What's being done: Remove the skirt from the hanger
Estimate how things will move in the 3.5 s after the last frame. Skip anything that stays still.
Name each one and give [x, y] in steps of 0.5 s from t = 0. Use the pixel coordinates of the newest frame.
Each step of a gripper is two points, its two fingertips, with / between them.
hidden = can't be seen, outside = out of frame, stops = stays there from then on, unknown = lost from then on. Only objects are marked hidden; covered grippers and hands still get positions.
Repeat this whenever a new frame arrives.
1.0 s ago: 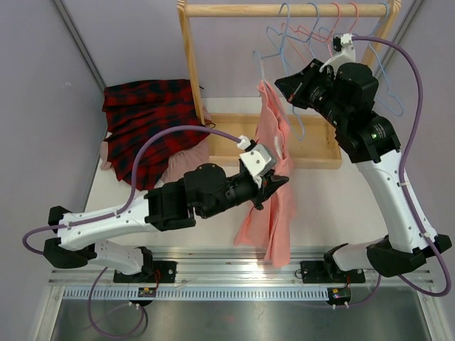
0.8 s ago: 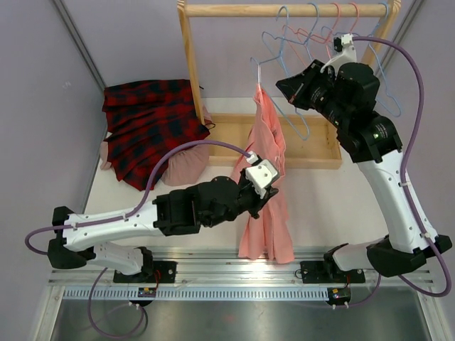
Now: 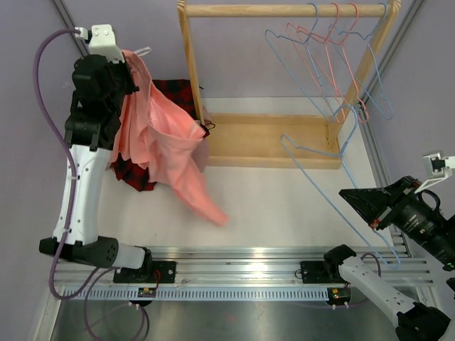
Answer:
salmon pink skirt: [162, 138] [145, 117] [157, 123] stops
light blue wire hanger: [336, 182] [328, 193] [303, 149] [274, 70] [272, 67] [264, 62] stops
robot's left gripper: [128, 68]/[128, 68] [124, 36]/[125, 35] [138, 113]/[160, 103] [126, 156]/[153, 148] [128, 181]/[155, 174] [129, 181]/[156, 174] [131, 185]/[158, 179] [130, 186]/[158, 180]
robot's right gripper: [342, 188]/[342, 188] [328, 197]/[328, 197] [302, 151]/[302, 151] [274, 72]/[274, 72] [271, 72]/[271, 72] [279, 97]/[305, 102] [328, 180]/[352, 184] [323, 181]/[347, 186]

